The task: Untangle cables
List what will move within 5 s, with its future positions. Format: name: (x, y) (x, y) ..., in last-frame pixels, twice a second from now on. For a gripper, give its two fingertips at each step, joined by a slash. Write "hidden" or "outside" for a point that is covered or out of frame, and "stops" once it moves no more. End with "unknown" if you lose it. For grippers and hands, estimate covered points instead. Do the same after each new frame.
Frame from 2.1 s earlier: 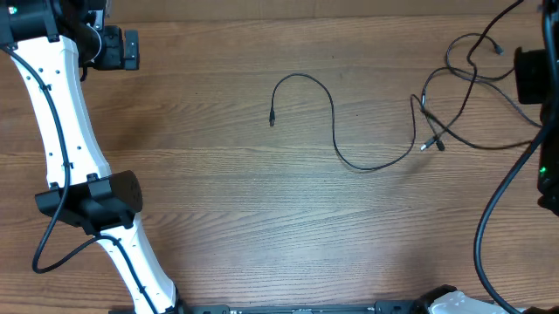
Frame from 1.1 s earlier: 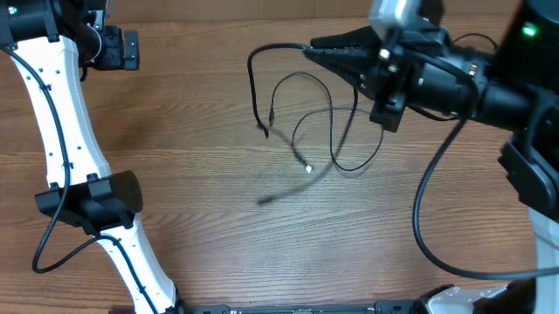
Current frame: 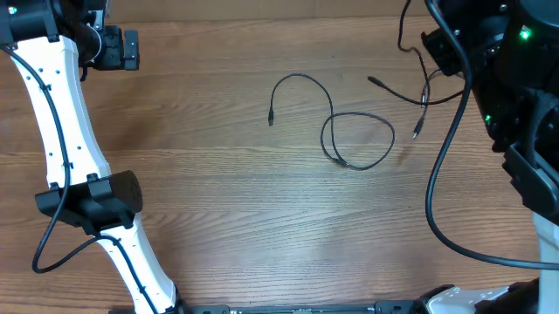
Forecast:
thick black USB cable: (418, 73) (440, 89) (485, 118) (477, 109) (482, 108) (505, 136) (525, 164) (533, 168) stops
robot's right gripper: outside (495, 15)/(495, 15) outside (526, 32)/(526, 32) outside outside outside outside outside outside (532, 175)/outside

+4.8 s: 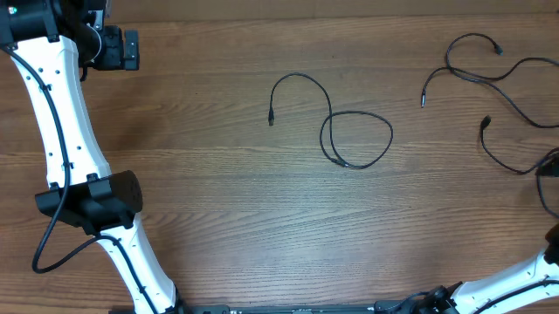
thick black USB cable: (533, 168) (533, 168) (531, 169) (530, 159) (529, 148) (531, 145) stops
robot's right gripper: (541, 172)/outside (518, 188)/(557, 211) (511, 190)/(550, 210) (531, 165)/outside (530, 155)/outside outside (459, 79)/(508, 74) (373, 117)/(409, 110) (360, 150)/(389, 132) (365, 155)/(383, 123) (359, 167)/(372, 136)

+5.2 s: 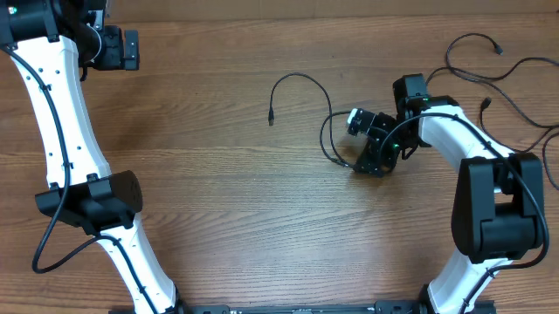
thin black USB cable: (335, 124) (335, 123) (335, 122) (336, 114) (336, 102) (338, 106) (356, 113) (368, 116) (374, 119) (412, 139) (460, 168)
robot's right gripper: (356, 169)/(368, 138) (353, 172)/(360, 149) (355, 164)/(355, 163) (367, 149)/(367, 149) (360, 74)/(360, 74) (354, 60)/(354, 60) (387, 56)/(387, 56) (459, 54)/(459, 54) (421, 64)/(421, 64) (462, 90)/(462, 90) (537, 144)/(537, 144)

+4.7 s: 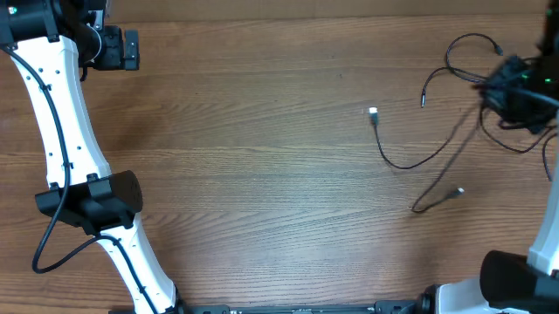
thin black USB cable: (437, 154) (476, 177) (501, 191) (510, 197) (515, 203) (524, 215) (527, 224) stops
robot's right gripper: (497, 109)/(497, 109) outside outside outside outside outside outside outside (522, 43)/outside (444, 59)/(488, 73) (444, 60)/(488, 74)

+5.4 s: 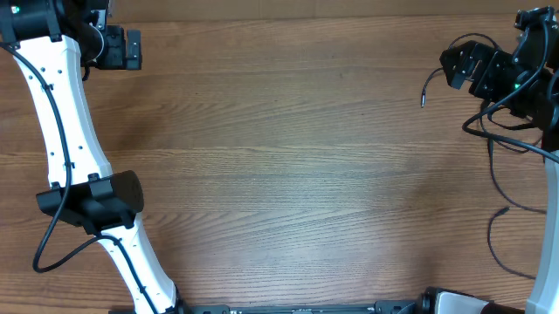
robot's left gripper: (93, 61)/(142, 60) (93, 61)/(142, 60) (111, 70)/(158, 70) (105, 100)/(161, 104) (153, 127)/(208, 147) (157, 186)/(208, 209) (164, 158)/(217, 178) (161, 139)/(215, 151) (154, 160)/(208, 173) (149, 171)/(199, 177) (144, 187)/(189, 182)

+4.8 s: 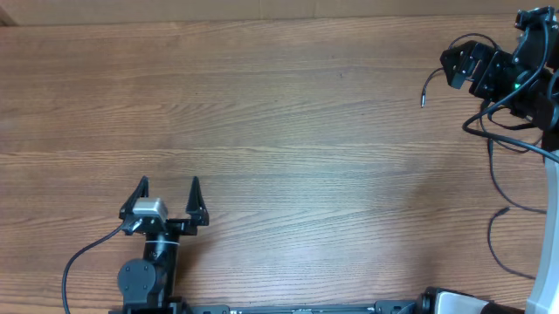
robot's right gripper: (444, 60)/(488, 74) (444, 60)/(488, 74) (444, 60)/(488, 74) (444, 60)/(488, 74) (444, 60)/(488, 74) (444, 60)/(488, 74) (444, 60)/(488, 74) (463, 43)/(514, 50) (445, 89)/(489, 91) (428, 135)/(467, 142) (418, 163)/(456, 171)

